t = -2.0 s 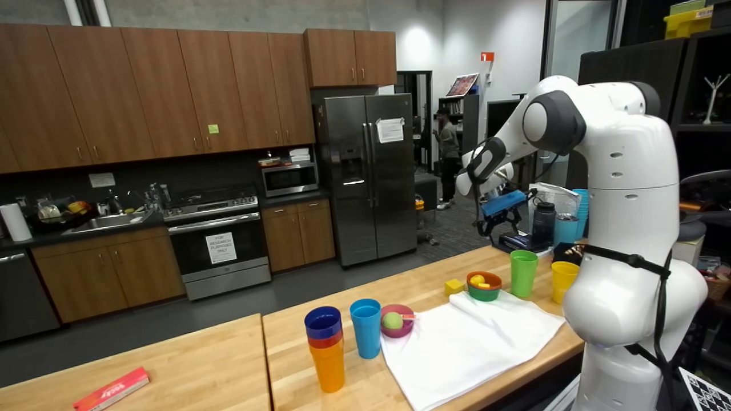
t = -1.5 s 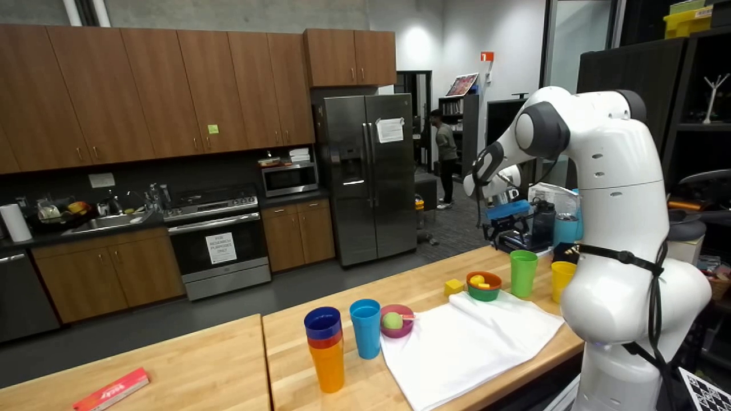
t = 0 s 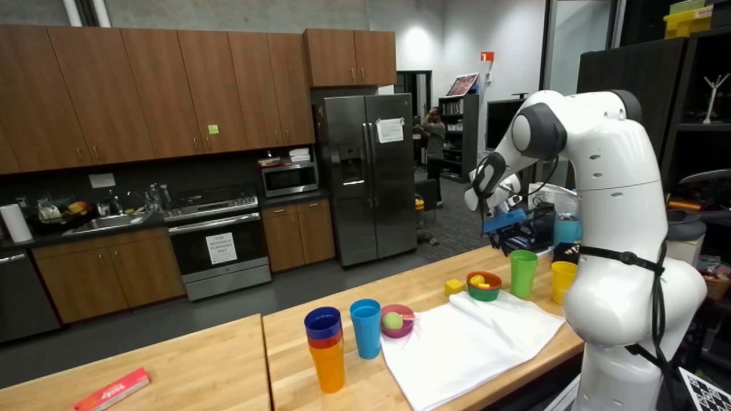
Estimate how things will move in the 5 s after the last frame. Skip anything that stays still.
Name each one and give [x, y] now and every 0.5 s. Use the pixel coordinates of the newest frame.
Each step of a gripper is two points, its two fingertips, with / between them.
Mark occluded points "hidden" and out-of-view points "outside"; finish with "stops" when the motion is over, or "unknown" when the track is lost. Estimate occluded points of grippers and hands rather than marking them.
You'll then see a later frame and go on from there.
green plastic cup: [523, 274] [524, 274] [522, 273] [506, 260] [480, 247] [460, 256] [447, 266] [454, 277] [457, 280] [460, 284] [459, 286]
stacked orange and green bowls with yellow toys: [483, 285] [483, 285] [483, 285] [483, 285] [483, 285] [483, 285] [485, 286] [493, 289] [498, 290] [504, 292] [506, 292]
yellow block: [453, 289] [453, 289] [453, 289] [453, 289] [453, 289] [453, 289] [456, 290] [466, 293] [470, 294] [474, 295] [476, 295]
gripper: [533, 249]/[509, 256] [533, 255]/[511, 262] [517, 261]/[509, 262] [497, 253]/[496, 253] [471, 237]/[469, 237] [444, 238]/[443, 238] [441, 261]/[440, 261] [449, 272]/[447, 273] [455, 279]/[454, 280] [457, 281]/[456, 282] [448, 287]/[447, 288]

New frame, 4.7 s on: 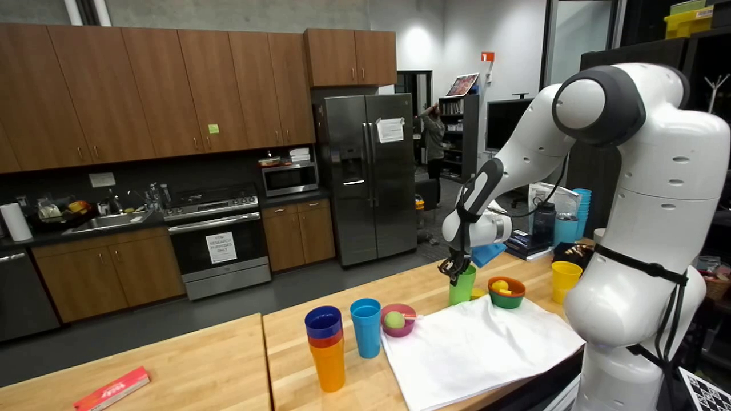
green plastic cup: [461, 285] [457, 287] [452, 287] [448, 282] [451, 280] stops
gripper: [455, 284]/[453, 285] [445, 288]/[444, 289] [445, 286]/[443, 287] [442, 278]/[441, 279] [446, 277]/[445, 279] [447, 276]/[446, 277] [448, 274]/[444, 280] [449, 273]/[443, 280] [440, 253]/[424, 264] [437, 247]/[420, 257] [437, 247]/[420, 257]

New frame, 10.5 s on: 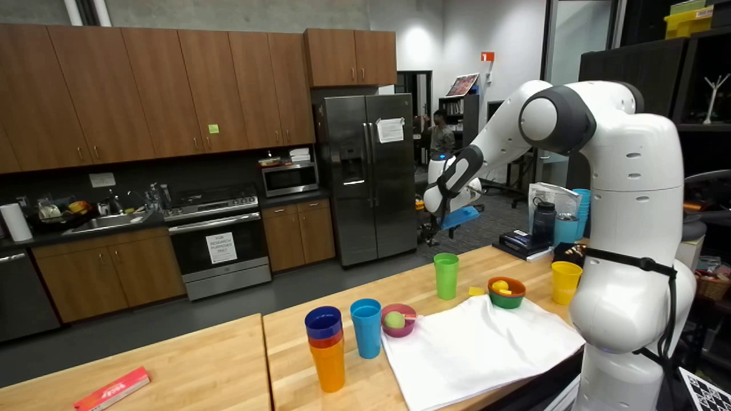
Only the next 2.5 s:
gripper: [450, 238]/[431, 246] [456, 246]/[434, 251] [463, 245]/[439, 248] [477, 238]/[455, 244] [482, 253]/[464, 265] [475, 273]/[461, 288]

